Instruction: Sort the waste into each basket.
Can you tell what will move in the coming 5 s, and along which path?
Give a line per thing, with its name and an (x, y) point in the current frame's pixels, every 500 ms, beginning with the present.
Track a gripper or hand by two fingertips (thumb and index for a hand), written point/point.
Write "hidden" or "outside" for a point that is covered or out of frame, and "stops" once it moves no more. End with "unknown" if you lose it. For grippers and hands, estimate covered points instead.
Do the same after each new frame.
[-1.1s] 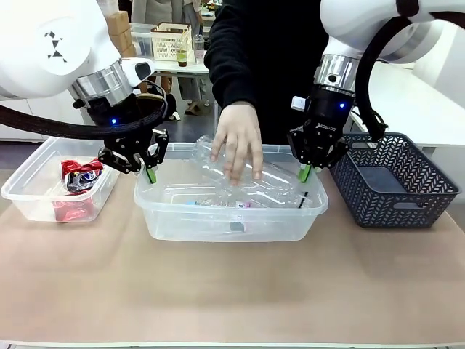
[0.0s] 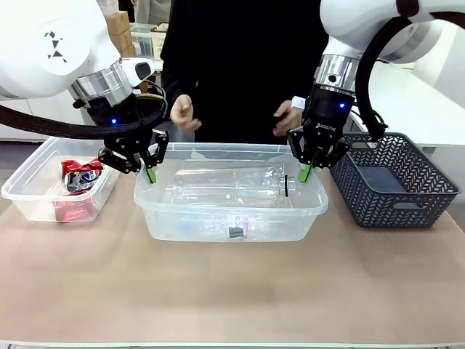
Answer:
clear plastic bin: (231, 192) (231, 186) (229, 171) (227, 154) (228, 155) (228, 156) stops
clear plastic bottle with black neck ring: (232, 185) (232, 182) (230, 167) (228, 148) (229, 149) (229, 150) (228, 151) (228, 151) stops
hand on the left: (187, 107)/(201, 124) (172, 115)/(191, 143) (169, 116)/(182, 152) (179, 110)/(177, 148) (181, 112)/(177, 150) (182, 114)/(177, 152) (181, 116)/(177, 153) (181, 118)/(177, 154) stops
hand on the right: (275, 115)/(274, 132) (284, 120)/(278, 146) (289, 121)/(281, 153) (288, 117)/(282, 151) (288, 119)/(283, 153) (288, 120)/(283, 155) (286, 121)/(283, 156) (285, 122)/(283, 157) stops
robot's left gripper: (154, 180)/(152, 180) (154, 180)/(152, 180) (158, 158)/(156, 158) (165, 147)/(164, 147) (166, 145)/(165, 145) (166, 145)/(165, 145) (182, 136)/(148, 144) (175, 123)/(145, 130) (171, 119)/(135, 126) stops
robot's right gripper: (306, 183)/(303, 182) (306, 183)/(303, 182) (301, 166)/(299, 166) (290, 149)/(288, 149) (291, 149)/(289, 149) (291, 149)/(289, 149) (303, 143)/(277, 136) (301, 131)/(280, 123) (310, 130)/(280, 120) stops

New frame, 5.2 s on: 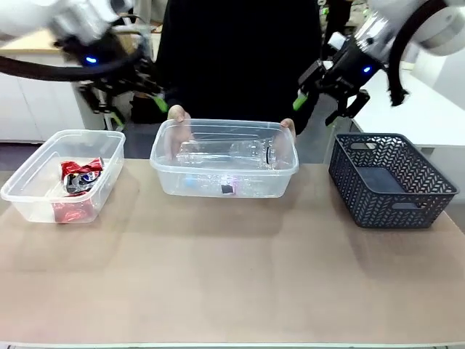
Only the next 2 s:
clear plastic bin: (225, 158) (221, 153) (201, 145) (178, 160) (155, 174)
clear plastic bottle with black neck ring: (225, 154) (225, 148) (190, 147) (173, 158) (155, 169)
hand on the left: (179, 121)/(174, 155) (182, 115)/(175, 149) (171, 111)/(182, 135) outside outside
hand on the right: (282, 124)/(280, 160) (283, 122)/(281, 157) (245, 142)/(233, 176) (267, 148)/(262, 170) (290, 154)/(291, 163)
robot's left gripper: (166, 112)/(129, 122) (107, 53)/(90, 97) (71, 38)/(77, 94) (79, 37)/(81, 93) (76, 37)/(79, 93)
robot's right gripper: (321, 127)/(291, 113) (387, 105)/(383, 53) (413, 112)/(423, 58) (406, 111)/(413, 56) (408, 111)/(415, 56)

